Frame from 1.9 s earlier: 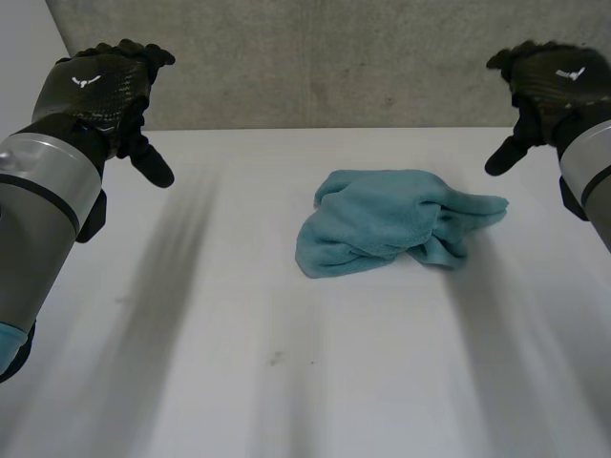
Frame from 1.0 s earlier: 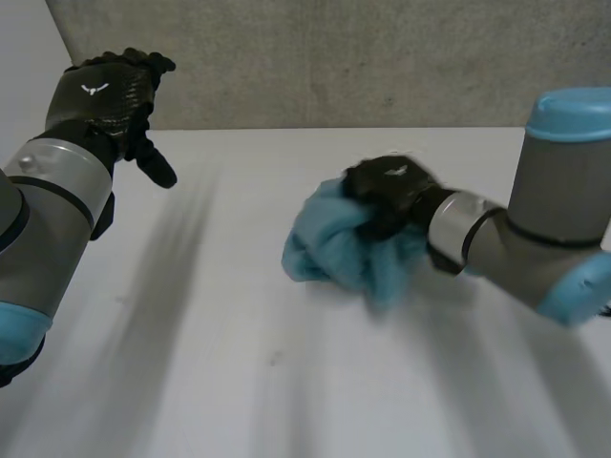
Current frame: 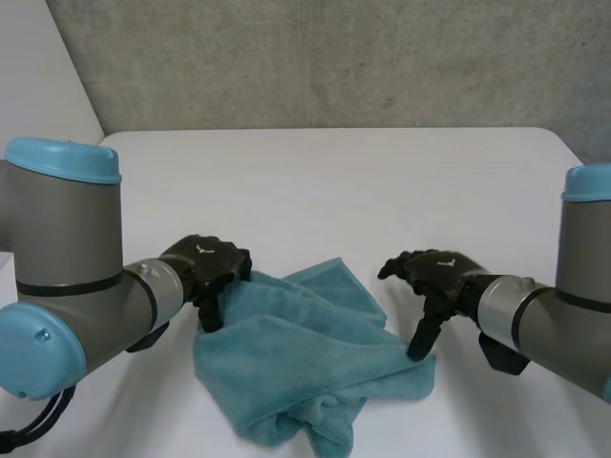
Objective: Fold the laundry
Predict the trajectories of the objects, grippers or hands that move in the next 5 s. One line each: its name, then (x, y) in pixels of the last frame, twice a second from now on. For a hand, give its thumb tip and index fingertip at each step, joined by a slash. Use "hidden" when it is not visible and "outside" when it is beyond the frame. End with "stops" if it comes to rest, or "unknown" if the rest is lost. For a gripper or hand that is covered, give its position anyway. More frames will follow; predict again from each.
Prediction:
teal towel: (300, 351) (277, 183) (276, 165) (289, 247) (286, 262) (283, 277) (299, 290) (328, 303) (351, 322) (360, 330) (360, 330)
left robot hand: (213, 326)/(246, 276) (182, 123)/(196, 92) (183, 140)/(194, 114) (206, 304)/(224, 271) (197, 283)/(218, 231) (188, 261)/(212, 191) (174, 260)/(197, 181) (156, 275)/(178, 190) (151, 276)/(171, 189) (148, 278)/(168, 190) (147, 280)/(167, 192)
right robot hand: (414, 356)/(381, 276) (399, 165)/(383, 121) (399, 160)/(387, 133) (409, 280)/(392, 255) (413, 295)/(386, 250) (418, 311)/(380, 246) (442, 337)/(399, 270) (479, 370)/(433, 314) (386, 308)/(336, 253) (312, 285)/(264, 238) (294, 301)/(248, 261)

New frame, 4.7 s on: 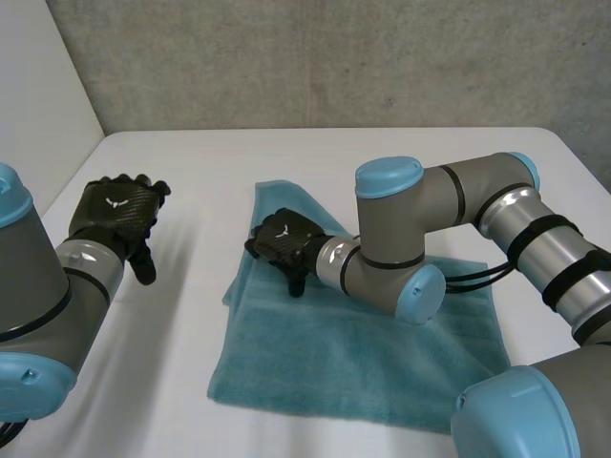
teal towel: (360, 330) (360, 330) (360, 330) (360, 330) (360, 330) (360, 330) (361, 329) (356, 293) (339, 210) (321, 126) (215, 176)
left robot hand: (147, 280)/(167, 192) (147, 280)/(167, 192) (147, 281)/(168, 193) (145, 281)/(166, 192) (142, 280)/(163, 192) (141, 282)/(161, 193) (146, 279)/(167, 191) (154, 235)/(174, 158) (157, 136)/(173, 87) (161, 36)/(171, 16) (187, 178)/(201, 148)
right robot hand: (296, 293)/(250, 251) (293, 307)/(246, 268) (290, 321)/(242, 284) (286, 320)/(241, 288) (280, 322)/(233, 290) (273, 332)/(223, 297) (279, 313)/(234, 280) (287, 285)/(246, 254) outside outside (440, 210)/(420, 176)

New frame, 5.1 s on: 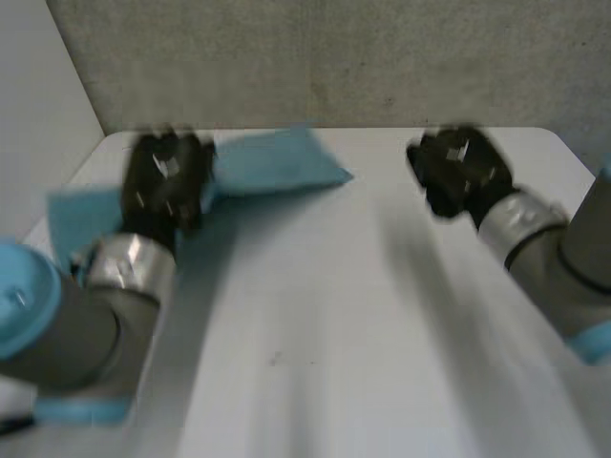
teal towel: (189, 193) (187, 242) (219, 255) (275, 264) (306, 191) (318, 72) (363, 143) (393, 185) (400, 181) (400, 186) (367, 222)
left robot hand: (194, 219)/(208, 184) (184, 230)/(203, 186) (171, 234)/(192, 188) (178, 245)/(195, 207) (167, 157)/(181, 140) (136, 56)/(149, 42) (177, 196)/(194, 148) (216, 284)/(233, 212) (251, 293)/(265, 213) (266, 296)/(278, 213) (202, 271)/(215, 207)
right robot hand: (440, 210)/(420, 176) (367, 256)/(343, 193) (387, 210)/(368, 160) (439, 197)/(419, 170) (444, 274)/(412, 244) outside outside (488, 90)/(469, 57) (511, 66)/(492, 33) (528, 63)/(509, 33) (518, 150)/(500, 125)

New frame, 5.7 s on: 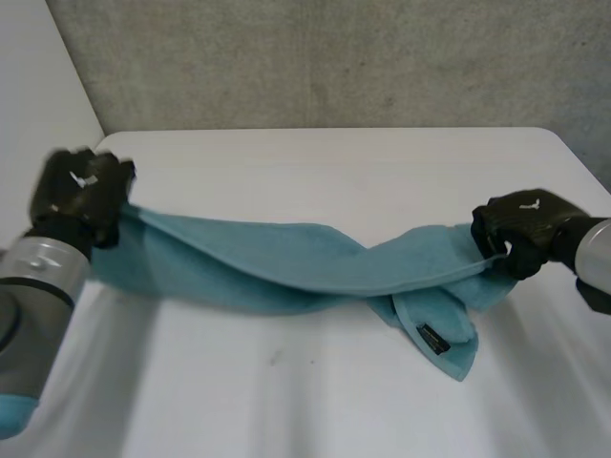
teal towel: (320, 274) (340, 112) (310, 209) (336, 234) (336, 238) (336, 238) (336, 241) (337, 250) (339, 260) (322, 112) (317, 140)
left robot hand: (112, 236)/(128, 199) outside (130, 222)/(138, 196) (106, 234)/(115, 205) (96, 228)/(105, 201) (99, 231)/(107, 204) (103, 234)/(112, 207) (109, 237)/(120, 210) (116, 239)/(128, 213) (79, 99)/(90, 86) (104, 152)/(115, 137)
right robot hand: (505, 272)/(487, 254) (537, 83)/(518, 73) (462, 242)/(440, 214) (468, 306)/(456, 242) (505, 342)/(479, 286) (503, 328)/(485, 286) (512, 308)/(498, 275) (537, 278)/(520, 248) (562, 248)/(542, 221) outside (511, 263)/(496, 239)

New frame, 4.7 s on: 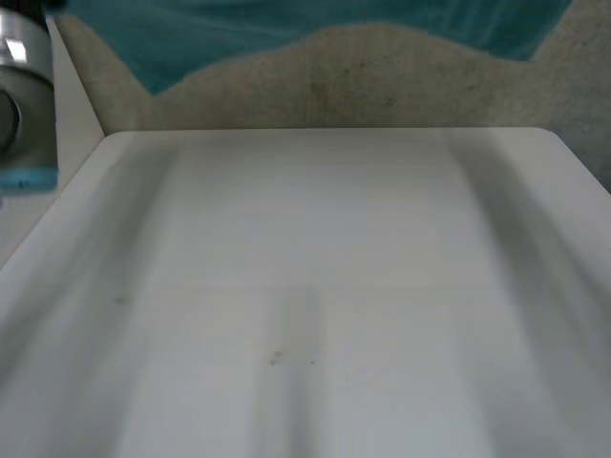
teal towel: (310, 11) (321, 225) (332, 280) (330, 268) (328, 257) stops
left robot hand: (52, 5)/(62, 0) (138, 251)/(150, 228) (85, 329)/(108, 302) (114, 272)/(138, 232) (144, 215)/(168, 163) (151, 195)/(175, 134) (143, 200)/(169, 133) (135, 204)/(162, 131) (132, 250)/(160, 180) (120, 265)/(144, 199) (119, 253)/(138, 186)
right robot hand: outside (511, 263)/(496, 239) (594, 307)/(575, 289) (574, 250)/(562, 209) (553, 193)/(548, 128) (539, 182)/(534, 108) (529, 201)/(518, 127) (519, 221)/(502, 146) (520, 262)/(498, 190) (514, 279)/(490, 207) (513, 281)/(489, 208)

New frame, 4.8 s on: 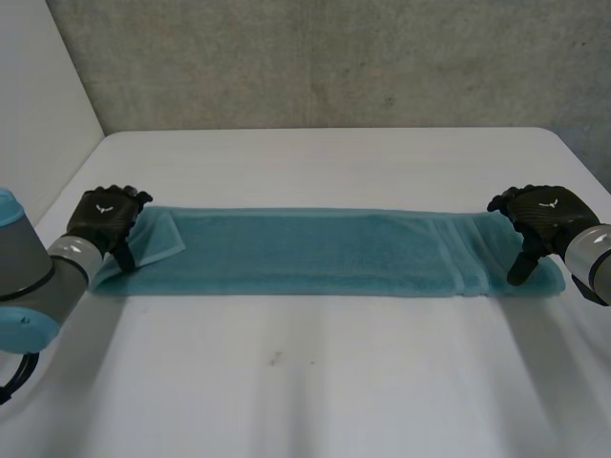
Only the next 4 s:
teal towel: (327, 253) (327, 253) (327, 253) (349, 254) (362, 257) (362, 260) (347, 265) (332, 269) (324, 272)
left robot hand: (129, 268)/(150, 199) (104, 231)/(121, 167) (98, 227)/(118, 153) (114, 240)/(134, 160) (111, 241)/(130, 156) (117, 247)/(136, 160) (157, 270)/(179, 187) (197, 293)/(221, 214) (221, 307)/(246, 230)
right robot hand: (514, 281)/(490, 208) (513, 281)/(489, 209) (514, 284)/(490, 217) (574, 279)/(556, 241) (505, 220)/(484, 185) (416, 181)/(391, 136) (427, 225)/(405, 179) (439, 269)/(419, 223) (446, 296)/(428, 249)

